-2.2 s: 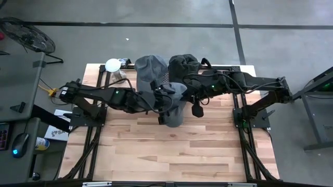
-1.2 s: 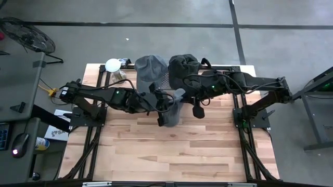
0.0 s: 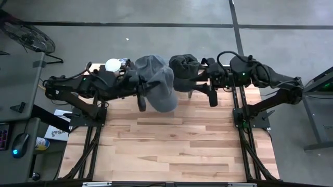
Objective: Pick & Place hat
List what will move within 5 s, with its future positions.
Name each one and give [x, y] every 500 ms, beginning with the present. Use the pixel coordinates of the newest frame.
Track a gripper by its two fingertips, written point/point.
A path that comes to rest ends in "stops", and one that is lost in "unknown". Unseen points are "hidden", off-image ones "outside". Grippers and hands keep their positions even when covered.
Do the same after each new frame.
light blue denim cap: [158, 87] [152, 75] [151, 72] [151, 71] stops
robot's left gripper: [160, 81]/[160, 81] [154, 65]/[154, 65] [144, 56]/[144, 56] [150, 58]/[150, 58] [155, 57]/[155, 57] [150, 56]/[150, 56] [148, 57]/[147, 57] [152, 57]/[152, 57] [151, 55]/[151, 55] [152, 55]/[152, 55] [155, 56]/[155, 56]
robot's right gripper: [189, 87]/[189, 81] [188, 83]/[189, 77] [189, 79]/[190, 73] [192, 60]/[194, 55] [197, 48]/[198, 43] [198, 44]/[200, 39] stops

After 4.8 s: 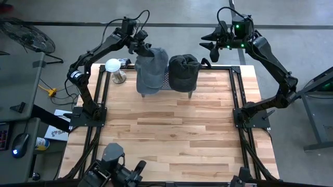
robot's left gripper: [154, 56]/[154, 56] [157, 55]/[157, 55] [158, 54]/[158, 54] [158, 54]/[158, 54] [158, 53]/[159, 54] [158, 42]/[159, 44] [142, 38]/[148, 40] [131, 54]/[137, 57] [128, 54]/[134, 58] [128, 52]/[134, 56] [126, 48]/[131, 53]
robot's right gripper: [199, 44]/[201, 39] [194, 46]/[195, 41] [177, 60]/[177, 55] [159, 68]/[158, 63] [155, 69]/[156, 64] [157, 71]/[157, 67] [157, 71]/[157, 66] [157, 68]/[157, 63] [161, 63]/[161, 58] [169, 59]/[171, 54] [181, 61]/[183, 56]

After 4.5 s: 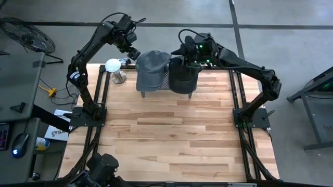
robot's left gripper: [128, 52]/[134, 56] [126, 48]/[131, 53] [124, 47]/[128, 53] [126, 63]/[129, 68] [124, 72]/[126, 77] [122, 80]/[124, 86] [121, 85]/[123, 90] [131, 75]/[135, 76] [137, 70]/[140, 71] [139, 68]/[142, 69] [141, 68]/[141, 69]
robot's right gripper: [169, 59]/[171, 54] [181, 61]/[183, 56] [192, 59]/[194, 54] [195, 63]/[197, 59] [194, 67]/[196, 63] [199, 72]/[201, 69] [203, 82]/[205, 78] stops

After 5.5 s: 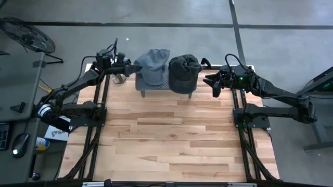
light blue denim cap: [149, 71] [148, 70] [148, 70] [148, 70] [148, 70] [148, 70] [147, 70] [147, 70] [146, 70] [130, 79] [129, 79]
robot's right gripper: [203, 80]/[205, 76] [198, 80]/[199, 76] [172, 87]/[173, 82] [150, 95]/[150, 90] [148, 93]/[147, 89] [146, 91]/[145, 87] [146, 89]/[145, 85] [147, 89]/[146, 86] [146, 91]/[145, 88] [143, 92]/[143, 89] [169, 64]/[170, 60]

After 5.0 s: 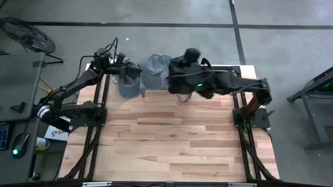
robot's left gripper: [141, 71]/[141, 71] [145, 73]/[145, 73] [143, 75]/[144, 75] [141, 74]/[143, 75] [139, 70]/[142, 71] [123, 75]/[127, 76] [109, 84]/[114, 84] [115, 88]/[119, 88] [116, 88]/[121, 88] stops
robot's right gripper: [169, 64]/[170, 60] [185, 54]/[187, 51] [185, 62]/[187, 59] [186, 67]/[188, 64] [186, 68]/[187, 65] [187, 69]/[189, 66] [186, 73]/[188, 70] [187, 77]/[189, 74] [189, 76]/[190, 73] [190, 72]/[192, 69] [190, 71]/[192, 68]

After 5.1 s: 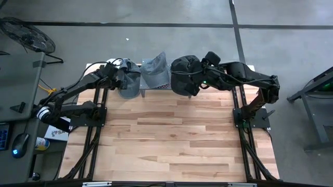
light blue denim cap: [129, 79] [128, 85] [127, 92] [125, 97] [121, 97] [123, 99] [126, 102] [126, 88] [129, 63] [131, 50] [128, 49]
black cap: [186, 75] [186, 75] [186, 75] [187, 76] [187, 77] [187, 77] [188, 77] [188, 78] [188, 79] stops
robot's left gripper: [117, 86]/[122, 86] [120, 90]/[120, 90] [117, 98]/[117, 98] [110, 105]/[110, 105] [105, 103]/[105, 104] [107, 106]/[107, 106] [110, 112]/[110, 112] [109, 103]/[109, 103] [121, 78]/[121, 78] [130, 60]/[130, 60] [127, 68]/[127, 69]
robot's right gripper: [190, 71]/[192, 68] [190, 75]/[191, 72] [189, 81]/[189, 78] [189, 81]/[190, 78] [189, 83]/[190, 80] [195, 78]/[196, 75] [203, 71]/[203, 68] [192, 73]/[192, 70] [174, 68]/[174, 65] [159, 72]/[161, 63] [152, 64]/[154, 52]

